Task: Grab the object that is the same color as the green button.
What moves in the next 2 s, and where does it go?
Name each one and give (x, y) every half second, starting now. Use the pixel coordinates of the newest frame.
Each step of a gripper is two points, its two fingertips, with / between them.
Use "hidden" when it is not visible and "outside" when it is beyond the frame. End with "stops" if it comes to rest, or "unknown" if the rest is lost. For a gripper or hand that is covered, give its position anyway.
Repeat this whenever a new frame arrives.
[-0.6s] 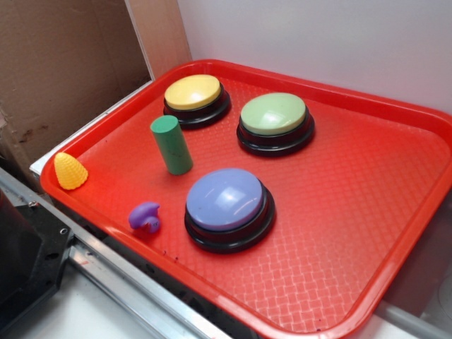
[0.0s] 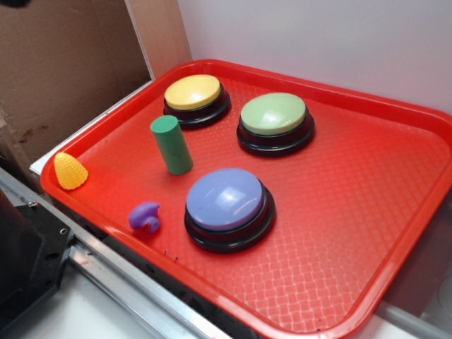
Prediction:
green cylinder block: (172, 145) (172, 145) (172, 145) (169, 144) (161, 134)
robot's right gripper: outside (60, 63)/(107, 75) (118, 109)/(167, 115) (156, 143)/(202, 151) (160, 146)/(194, 153)

